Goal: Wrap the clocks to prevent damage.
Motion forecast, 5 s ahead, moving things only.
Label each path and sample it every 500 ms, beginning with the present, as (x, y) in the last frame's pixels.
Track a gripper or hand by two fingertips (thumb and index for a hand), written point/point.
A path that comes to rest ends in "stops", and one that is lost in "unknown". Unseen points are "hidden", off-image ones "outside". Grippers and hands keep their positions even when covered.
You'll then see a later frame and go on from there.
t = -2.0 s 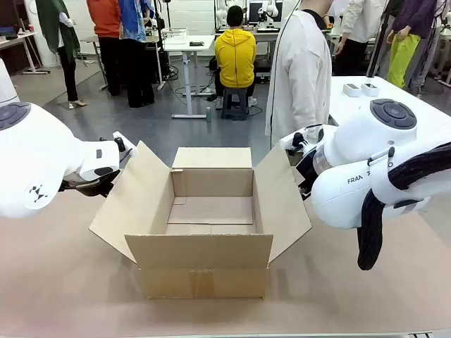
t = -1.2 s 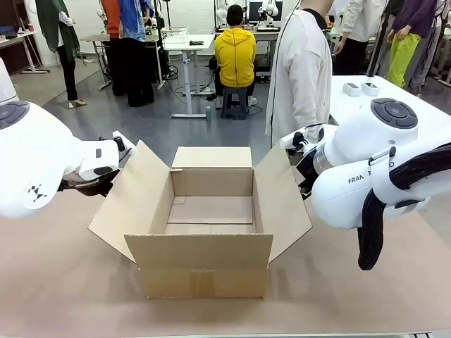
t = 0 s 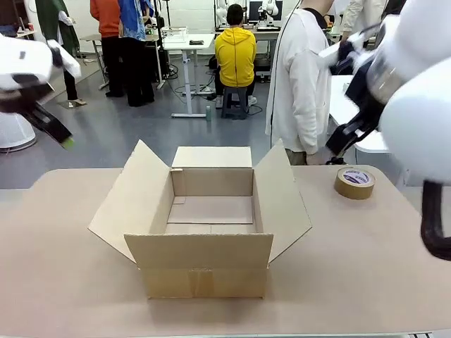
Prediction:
small white clock: (352, 89) (352, 89) (350, 89) (347, 89) (344, 89) (350, 87) (371, 104) (384, 111) stops
small white clock: hidden (370, 89) hidden hidden (370, 89) hidden (400, 111) stops
hand on the left: (323, 168)/(318, 176) (320, 160)/(314, 166) (326, 138)/(322, 142) (350, 112)/(353, 115) (374, 85)/(385, 87) outside (407, 111)/(412, 115) (437, 113)/(433, 120) (447, 123)/(447, 133) outside (426, 121)/(424, 130)
hand on the right: outside outside outside outside (341, 84)/(349, 85) (345, 84)/(353, 84) outside outside outside (400, 82)/(408, 84) (373, 90)/(381, 89)
robot's left gripper: (72, 147)/(46, 128) (49, 122)/(21, 99) (59, 125)/(39, 107) (47, 110)/(49, 103) (3, 101)/(9, 98) outside outside outside outside outside outside
robot's right gripper: (370, 131)/(334, 153) (383, 123)/(345, 147) (368, 128)/(341, 148) (382, 113)/(391, 127) (412, 122)/(434, 136) (434, 113)/outside (449, 113)/outside (445, 125)/outside outside stops

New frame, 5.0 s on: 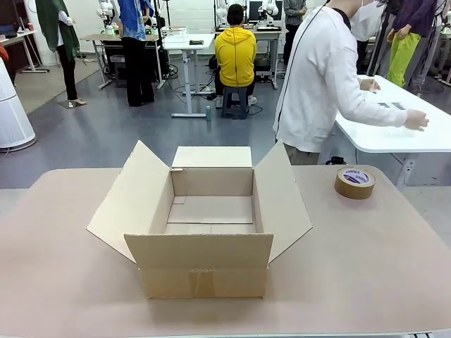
clear bubble wrap: (383, 115) (383, 115) (385, 113) (386, 111) (386, 109) (380, 107) hidden hidden (375, 99) hidden hidden
hand on the left: (426, 121)/(424, 130) (402, 131)/(397, 139) (407, 125)/(407, 134) (412, 120)/(416, 129) (413, 114)/(422, 122) (398, 106)/(409, 110) outside outside (402, 92)/(412, 92) (393, 94)/(403, 95) (383, 97)/(392, 99)
hand on the right: (373, 90)/(381, 89) (351, 92)/(358, 92) outside outside outside outside outside outside outside outside outside
robot's left gripper: outside (30, 94)/(30, 94) (93, 130)/(93, 130) (105, 143)/(105, 143) (104, 145)/(104, 145) (115, 153)/(115, 152) (138, 175)/(138, 175) (138, 200)/(138, 200) (121, 204)/(120, 204) (129, 211)/(129, 211) (133, 214)/(133, 214)
robot's right gripper: outside (349, 117)/(349, 117) (284, 114)/(283, 114) (289, 142)/(289, 142) (280, 144)/(279, 144) (273, 160)/(273, 160) (266, 178)/(266, 178) (281, 192)/(281, 192) (293, 208)/(292, 208) (285, 212)/(284, 212) (283, 213)/(283, 213)

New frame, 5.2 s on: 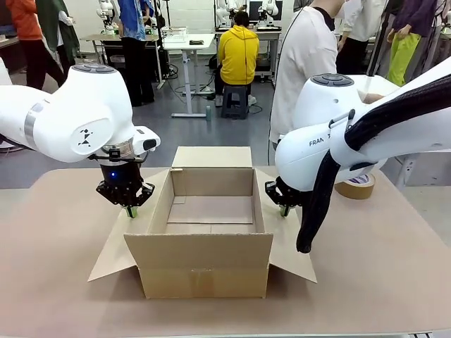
clear bubble wrap: hidden hidden hidden hidden hidden hidden hidden hidden (244, 117) (216, 143) (208, 207)
hand on the left: (379, 99)/(388, 101) outside outside outside outside outside outside outside (230, 106)/(228, 122) (201, 124)/(190, 144) (196, 185)/(181, 201)
hand on the right: outside outside outside outside outside outside outside outside (262, 109)/(267, 127) (235, 128)/(247, 147) (224, 182)/(241, 202)

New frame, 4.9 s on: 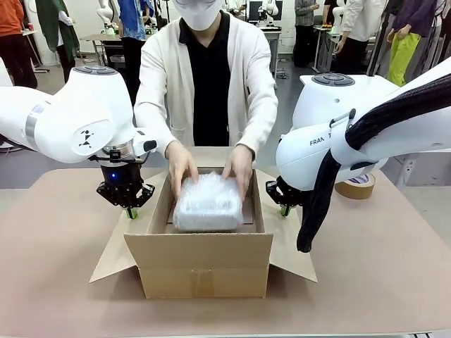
clear bubble wrap: (209, 204) (207, 214) stops
hand on the left: (197, 182)/(178, 199) (192, 187)/(186, 203) (173, 163)/(171, 173) outside (172, 166)/(169, 174) (179, 153)/(176, 160) (196, 143)/(189, 148) (208, 147)/(195, 159) (198, 196)/(177, 218) (200, 207)/(183, 226) (201, 211)/(184, 227)
hand on the right: (224, 179)/(242, 199) (227, 186)/(241, 204) (254, 165)/(258, 175) outside (251, 153)/(255, 161) (239, 151)/(243, 158) (219, 167)/(231, 175) (216, 168)/(230, 183) (216, 168)/(230, 184) (222, 168)/(234, 183) (254, 169)/(256, 178)
robot's left gripper: (133, 216)/(133, 216) (133, 216)/(133, 216) (133, 216)/(133, 216) (133, 216)/(133, 216) (133, 216)/(133, 216) (125, 198)/(124, 198) (95, 157)/(95, 157) (61, 171)/(61, 171) (38, 190)/(38, 189) (37, 196)/(37, 196) (37, 195)/(37, 195)
robot's right gripper: (284, 212)/(284, 212) (284, 212)/(284, 212) (284, 212)/(284, 212) (284, 212)/(284, 212) (284, 212)/(284, 212) (298, 202)/(297, 203) (340, 171)/(339, 172) (356, 174)/(356, 174) (384, 210)/(384, 210) (396, 215)/(396, 215) (395, 214)/(395, 214)

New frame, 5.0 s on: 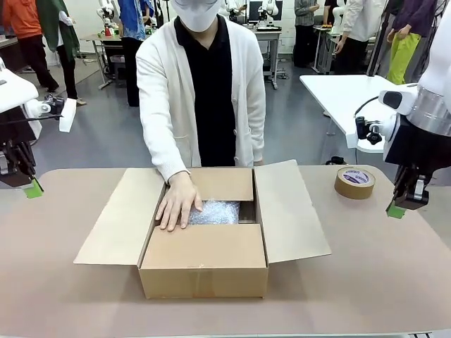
robot's right gripper: (395, 214)/(395, 214) (395, 214)/(395, 214) (395, 214)/(395, 214) (395, 214)/(395, 214) (395, 214)/(395, 214) (391, 214)/(391, 214) (356, 206)/(356, 206) (351, 208)/(351, 209) (344, 202)/(344, 202) (316, 211)/(316, 211) (295, 206)/(295, 206)

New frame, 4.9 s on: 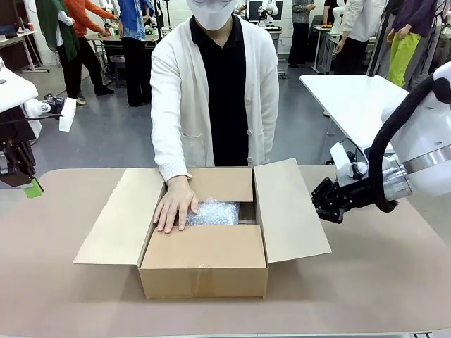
brown cardboard box: (204, 228) (198, 226) (186, 227) stops
hand on the left: (197, 213)/(181, 230) (197, 213)/(181, 230) (197, 213)/(181, 230) (197, 214)/(181, 231) (196, 206)/(182, 223) (188, 188)/(177, 202) (167, 174)/(163, 184) outside outside outside outside
robot's left gripper: (37, 195)/(37, 195) (37, 195)/(37, 195) (37, 195)/(37, 195) (37, 195)/(37, 195) (37, 195)/(37, 195) (37, 195)/(37, 195) (37, 195)/(37, 195) (37, 195)/(37, 195) (40, 198)/(40, 198) (56, 219)/(57, 219) (56, 221)/(56, 221)
robot's right gripper: (298, 212)/(298, 212) (282, 190)/(282, 190) (251, 195)/(251, 195) (242, 201)/(242, 201) (238, 206)/(238, 206) stops

